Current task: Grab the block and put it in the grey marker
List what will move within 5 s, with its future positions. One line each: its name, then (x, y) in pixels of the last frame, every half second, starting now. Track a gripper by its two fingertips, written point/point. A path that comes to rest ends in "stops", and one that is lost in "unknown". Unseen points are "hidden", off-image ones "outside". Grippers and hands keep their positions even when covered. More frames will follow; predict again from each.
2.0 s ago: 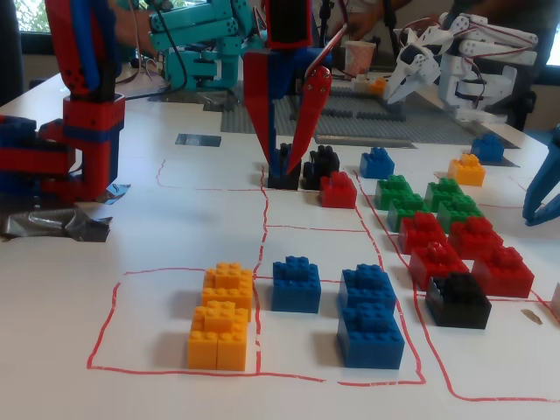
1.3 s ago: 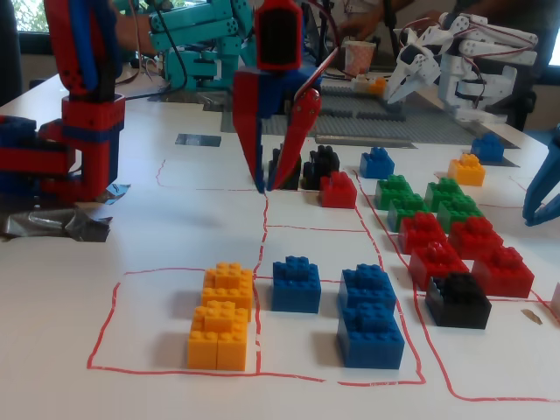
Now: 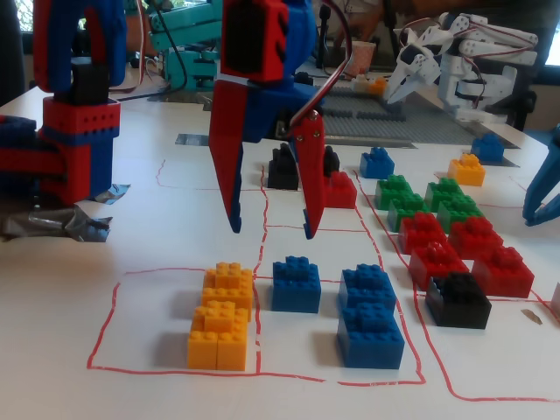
blue toy block: (296, 285) (296, 285) (296, 285) (296, 285) (296, 285) (292, 284) (282, 280) (298, 238) (323, 175) (309, 117) (247, 83)
left gripper: (236, 232)/(310, 237) (249, 247)/(327, 254) (260, 260)/(340, 269) (258, 263)/(336, 273) (256, 267)/(331, 277) (254, 270)/(323, 284) (251, 275)/(309, 293) (270, 241)/(321, 248) (296, 179)/(345, 179) (288, 126)/(327, 114) (227, 88)/(262, 81)

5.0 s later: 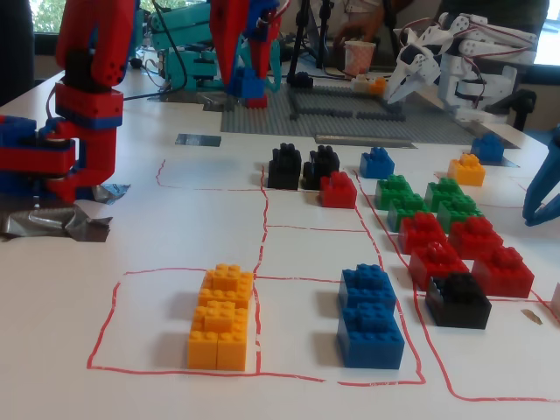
blue toy block: (247, 83) (222, 101) (207, 119) (203, 130) (200, 131) stops
left gripper: (227, 88)/(262, 81) (205, 109)/(238, 100) (191, 127)/(223, 119) (187, 138)/(218, 129) (184, 134)/(223, 120) (188, 115)/(234, 101) (211, 91)/(235, 86) (242, 77)/(249, 76) (271, 73)/(278, 72) (295, 105)/(302, 103) (306, 140)/(314, 138)

